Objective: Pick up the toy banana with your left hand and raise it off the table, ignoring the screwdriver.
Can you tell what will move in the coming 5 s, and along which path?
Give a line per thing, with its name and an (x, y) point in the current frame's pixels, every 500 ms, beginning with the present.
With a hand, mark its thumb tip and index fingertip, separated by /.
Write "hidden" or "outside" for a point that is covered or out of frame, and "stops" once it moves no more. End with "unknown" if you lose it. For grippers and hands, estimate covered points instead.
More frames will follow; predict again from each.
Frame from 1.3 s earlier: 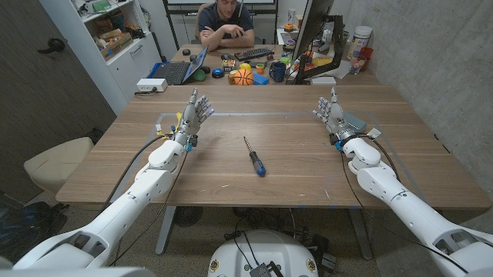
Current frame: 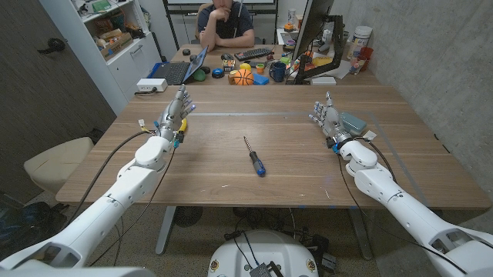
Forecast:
left robot hand: (183, 85)/(186, 92) (177, 86)/(173, 91) (173, 86)/(161, 89) (171, 89)/(155, 93) (171, 96)/(155, 99) (171, 102)/(155, 106) (172, 109)/(155, 112) (174, 113)/(156, 117) (176, 118)/(158, 122) (178, 121)/(160, 126) (180, 124)/(162, 130)

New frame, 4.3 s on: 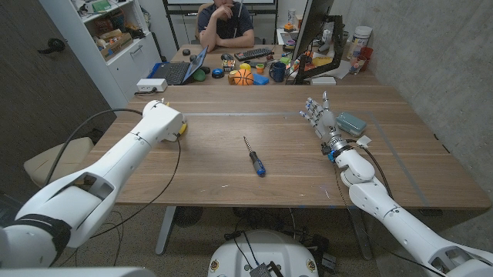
yellow toy banana: (180, 125) (179, 127) (178, 128) (179, 126) hidden hidden (178, 98) (179, 89) (178, 78) (177, 69) (175, 62)
left robot hand: (177, 120)/(159, 125) (179, 123)/(161, 129) (181, 125)/(163, 132) (182, 125)/(168, 130) (181, 115)/(167, 121) (179, 105)/(166, 109) (178, 95)/(166, 96) (178, 90)/(167, 87) (179, 87)/(167, 78) (177, 80)/(165, 70) (175, 75)/(163, 64)
right robot hand: (325, 92)/(309, 99) (324, 93)/(308, 99) (324, 95)/(307, 100) (324, 95)/(307, 101) (324, 96)/(307, 102) (323, 96)/(306, 103) (321, 97)/(304, 103) (318, 97)/(302, 103) stops

